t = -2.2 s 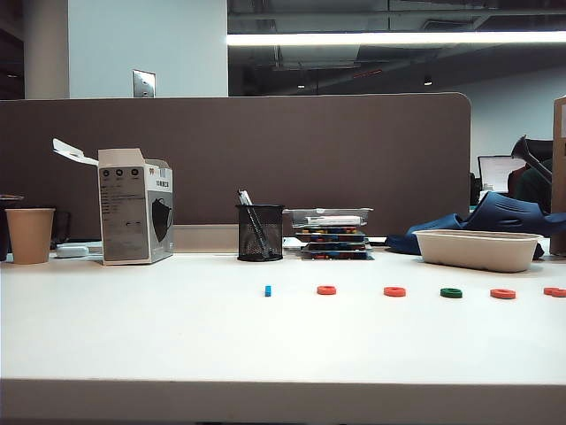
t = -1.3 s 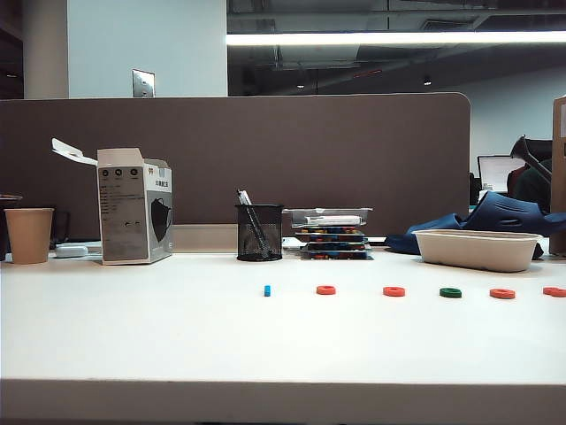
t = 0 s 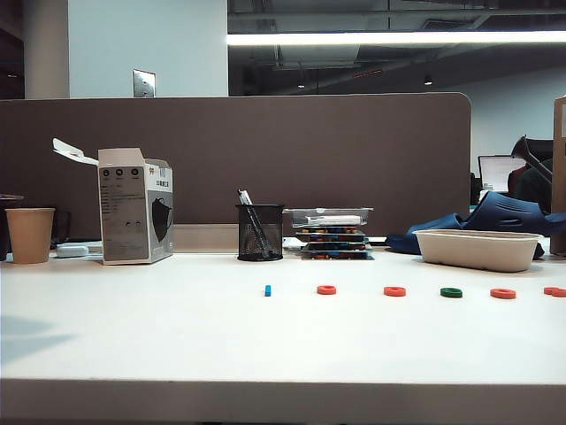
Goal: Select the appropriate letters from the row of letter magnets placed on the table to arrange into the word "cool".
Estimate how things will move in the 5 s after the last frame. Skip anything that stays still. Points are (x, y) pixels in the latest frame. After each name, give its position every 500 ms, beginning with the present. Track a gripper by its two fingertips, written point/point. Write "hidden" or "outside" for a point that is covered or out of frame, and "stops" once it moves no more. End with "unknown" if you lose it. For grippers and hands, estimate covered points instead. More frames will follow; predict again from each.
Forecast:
robot's right gripper: outside outside outside outside outside/(448, 3) (316, 197)/(356, 208) (312, 270)/(353, 275) (303, 281)/(342, 286) (306, 288)/(346, 290) (306, 290)/(346, 290) (311, 290)/(345, 291)

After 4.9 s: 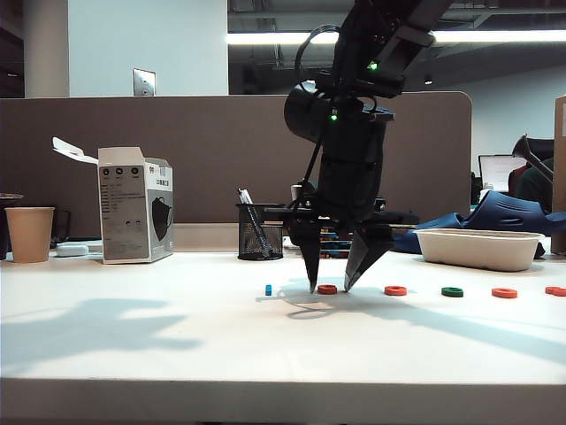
red letter c magnet: (326, 290) (329, 289) (330, 289) (330, 289) (327, 240) (352, 221) (349, 273) (347, 318) stops
robot's right gripper: (311, 290)/(345, 291) (313, 290)/(342, 291) (318, 290)/(336, 290) (317, 290)/(337, 290) (314, 248)/(333, 249) (342, 211)/(366, 210) (335, 313)/(360, 312) (334, 323)/(361, 322) (315, 324)/(380, 320) (280, 254)/(364, 248) (376, 216)/(380, 216)

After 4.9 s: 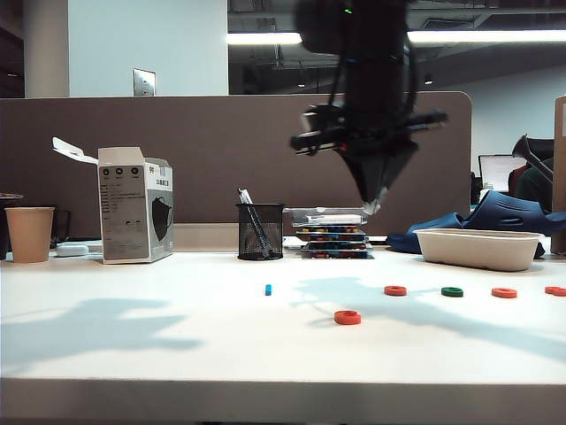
red letter o magnet: (394, 291) (394, 291) (394, 291) (394, 291) (396, 291) (404, 297) (400, 313) (403, 319) (413, 320) stops
robot's right gripper: (367, 210)/(370, 210) (401, 233)/(404, 234) (394, 276)/(397, 277) (393, 282)/(397, 283) (395, 289)/(398, 289) (405, 297)/(409, 298) (403, 317)/(407, 318) (404, 318)/(408, 319) (405, 292)/(409, 293) (478, 249)/(482, 249) (517, 274)/(521, 274)

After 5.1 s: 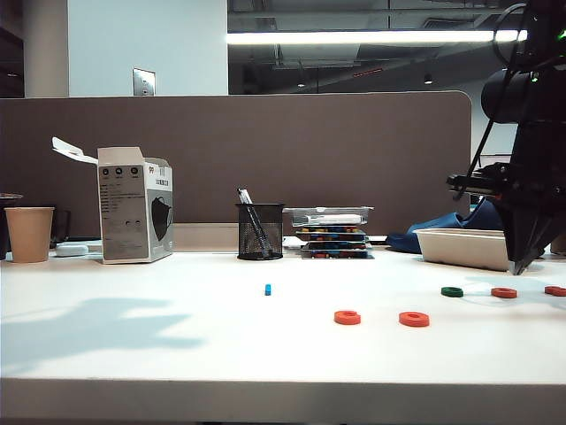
red letter o magnet: (503, 293) (503, 293) (500, 292) (503, 296) (492, 304) (471, 314) (464, 321) (463, 324) (486, 321) (492, 321) (495, 321)
robot's right gripper: (516, 274)/(520, 275) (502, 287)/(506, 288) (503, 293)/(507, 294) (509, 296)/(513, 297) (493, 318)/(497, 318) (471, 329)/(476, 330) (463, 330)/(467, 331) (469, 325)/(474, 326) (492, 321)/(497, 322) (491, 319)/(496, 319) (464, 281)/(468, 282)

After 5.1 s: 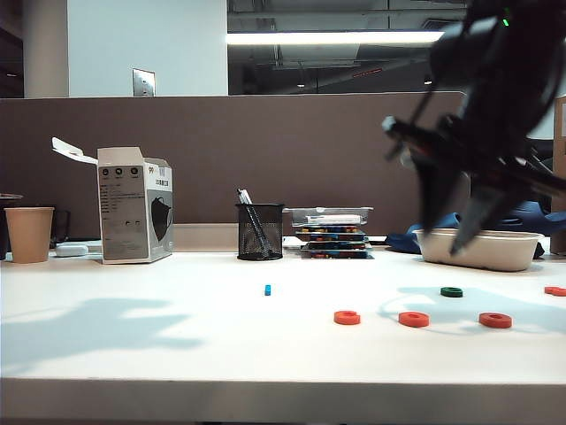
blue letter l magnet: (268, 290) (268, 290) (268, 290) (268, 290) (268, 290) (260, 290) (312, 228) (446, 119) (537, 207) (551, 302) (549, 317)
robot's right gripper: (435, 256)/(456, 263) (315, 177)/(354, 192) (254, 234)/(292, 241) (248, 286)/(289, 284) (249, 294)/(281, 292) (254, 296)/(260, 296) (308, 233)/(313, 233) (442, 122)/(447, 122) (532, 208)/(538, 207) (546, 308)/(553, 308) (537, 320)/outside

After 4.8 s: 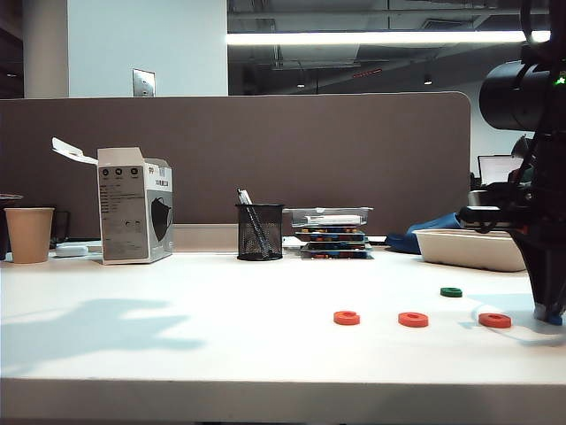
robot's right gripper: (546, 318)/(553, 318) (534, 321)/outside (500, 232)/(537, 233) outside outside outside outside outside outside outside outside

